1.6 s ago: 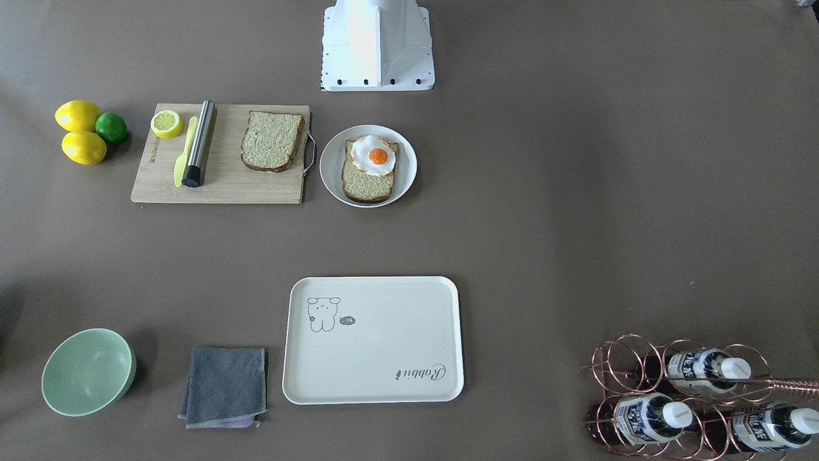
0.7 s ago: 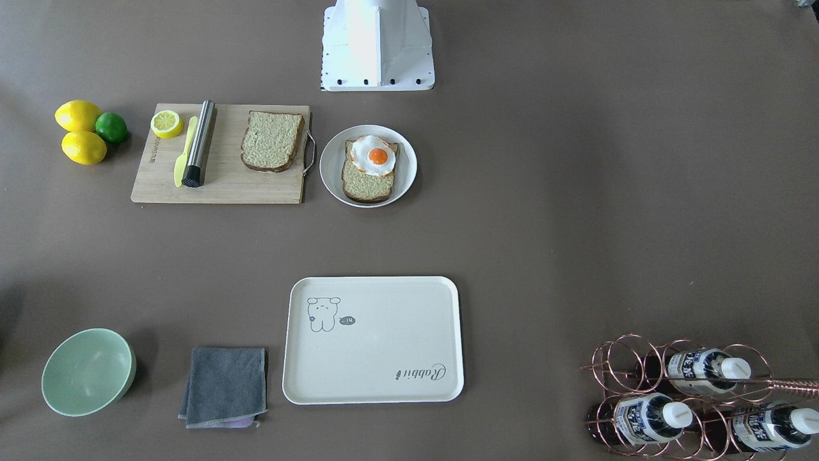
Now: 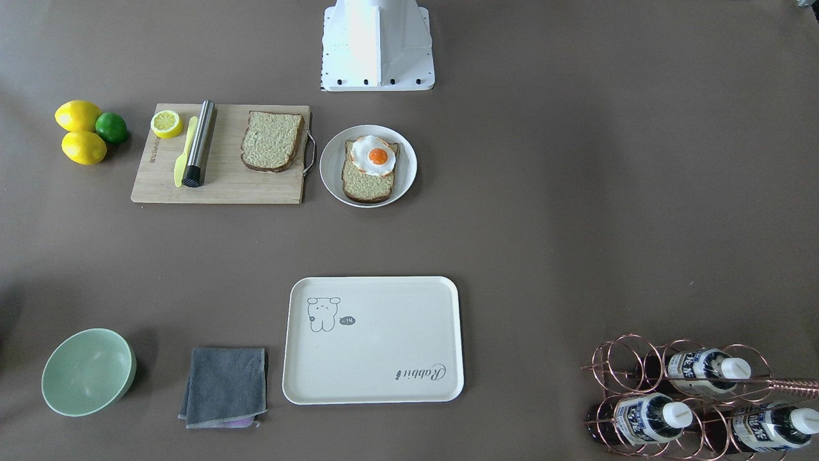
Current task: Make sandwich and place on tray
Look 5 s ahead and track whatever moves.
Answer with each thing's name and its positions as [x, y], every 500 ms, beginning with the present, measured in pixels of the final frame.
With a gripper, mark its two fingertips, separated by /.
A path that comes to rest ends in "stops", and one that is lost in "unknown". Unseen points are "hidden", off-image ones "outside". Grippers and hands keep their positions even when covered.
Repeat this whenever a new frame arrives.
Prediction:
robot's left gripper: outside outside outside outside outside outside outside outside outside/[817, 215] outside/[774, 225] [812, 255]/[751, 229]
robot's right gripper: outside outside outside outside outside outside outside outside outside [38, 217]/outside [148, 194]/[97, 200]

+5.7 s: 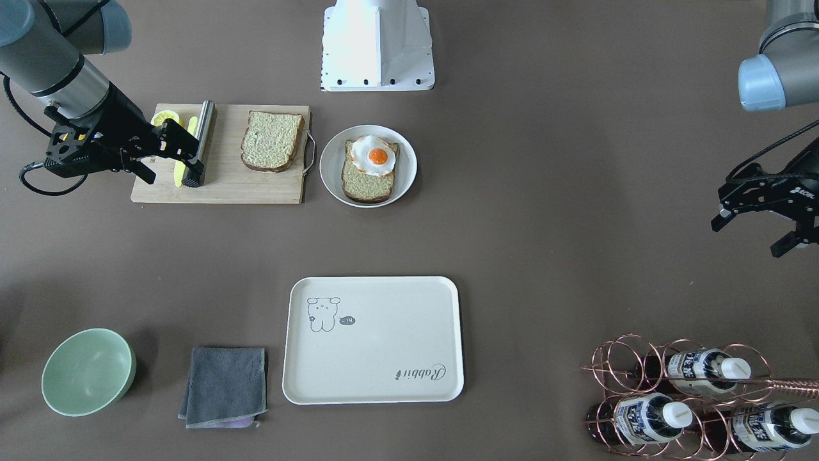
plain bread slice: [273, 141] [273, 141] [273, 141] [273, 141] [273, 141] [273, 141] [273, 141] [273, 141] [274, 142] [280, 139] [301, 131]
robot's left gripper: [750, 250]/[697, 227] [721, 250]/[671, 229] [714, 250]/[665, 230] stops
robot's right gripper: [199, 166]/[157, 174] [230, 156]/[191, 159] [256, 144]/[218, 148] [264, 134]/[231, 138] [266, 131]/[239, 135] [263, 132]/[238, 135] [258, 134]/[241, 136] [257, 135]/[242, 137] [253, 137]/[251, 137] [258, 124]/[256, 125] [287, 122]/[285, 123]

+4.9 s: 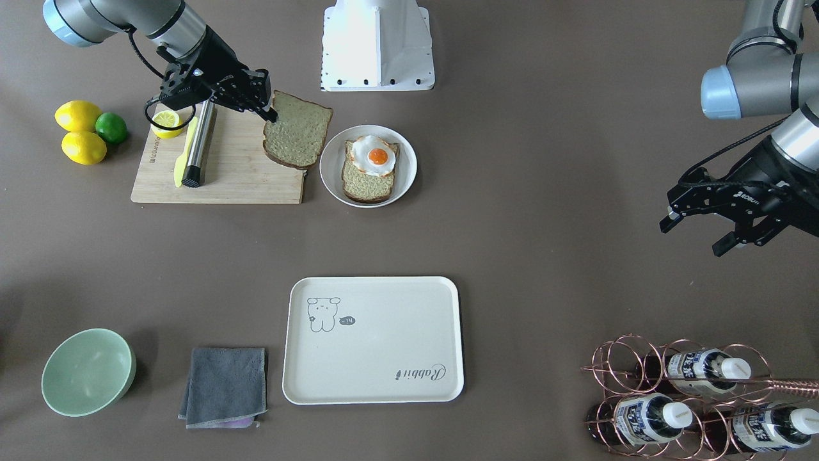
plain bread slice: [297, 129] [321, 138] [346, 146] [369, 154] stops
robot's left gripper: [713, 251]/[664, 229] [713, 252]/[665, 232] [713, 255]/[664, 234] [713, 256]/[665, 236] [713, 257]/[664, 237] [713, 259]/[664, 239] [693, 266]/[644, 247] [586, 256]/[541, 240] [504, 224]/[463, 212] [467, 204]/[426, 193] [450, 187]/[412, 177]
robot's right gripper: [277, 120]/[276, 121] [318, 137]/[317, 137] [345, 141]/[343, 142] [348, 144]/[347, 144] [350, 145]/[348, 145] [357, 145]/[340, 150] [344, 157]/[308, 164] [273, 202]/[232, 203] [163, 233]/[111, 232] [48, 236]/outside outside

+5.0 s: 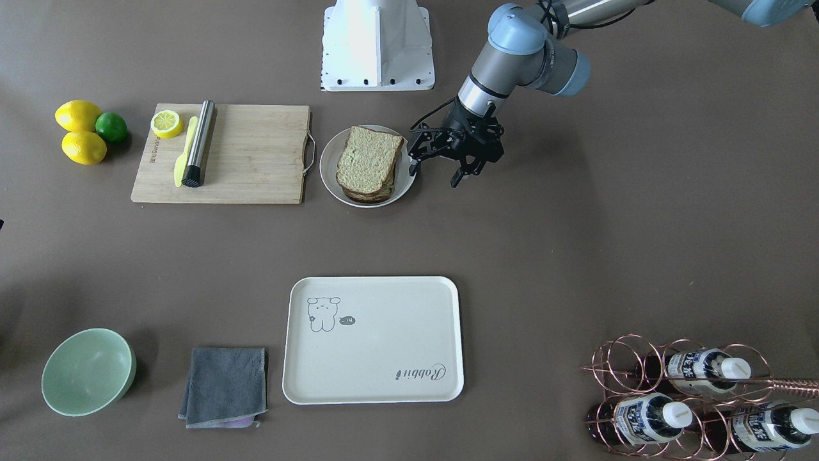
plain bread slice: [369, 160] [369, 160] [369, 160] [368, 160] [365, 158] [362, 157] [355, 162] [347, 169] [344, 187] [347, 213] [353, 273]
round white plate: [369, 166] [369, 166] [369, 166] [368, 166] [365, 165] [363, 163] [356, 168] [346, 175] [343, 193] [347, 218] [353, 278]
brown-crusted bread slice: [369, 170] [369, 170] [369, 170] [368, 170] [365, 169] [363, 168] [356, 173] [347, 180] [345, 197] [348, 222] [355, 281]
robot's left gripper: [448, 186]/[411, 175] [432, 172]/[401, 163] [422, 169]/[403, 163] [421, 173]/[405, 168] [418, 173]/[406, 169] [407, 170]/[406, 169] [403, 173]/[402, 173] [394, 174]/[393, 173] [395, 188]/[394, 188] [396, 216]/[395, 216] [403, 263]/[401, 263]

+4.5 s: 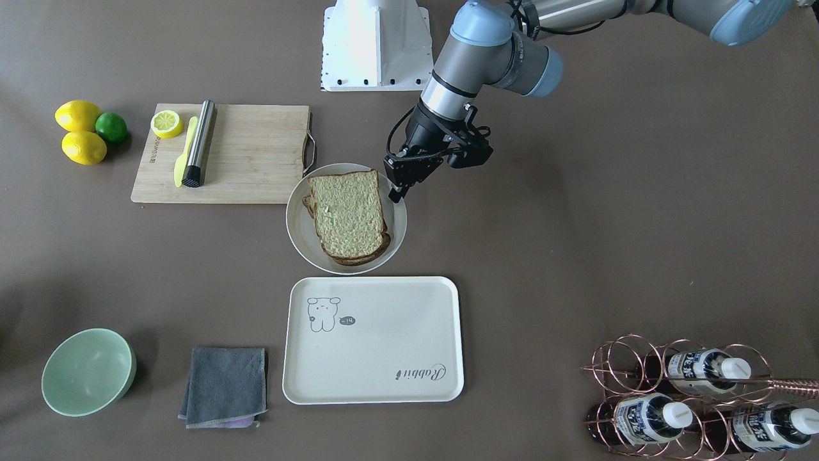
plain bread slice: [347, 214] [353, 274] [361, 317] [371, 333] stops
round white plate: [347, 219] [353, 279] [361, 322] [371, 337] stops
brown-crusted bread slice: [348, 223] [355, 282] [364, 324] [373, 339] stops
robot's left gripper: [396, 217]/[395, 217] [403, 264]/[402, 264] [410, 294]/[409, 295] [419, 309]/[418, 309] [417, 308]/[415, 309] [428, 302]/[404, 313] [462, 309]/[426, 326] [523, 280]/[485, 288] [627, 274]/[584, 273] [728, 271]/[681, 267] outside/[781, 245]

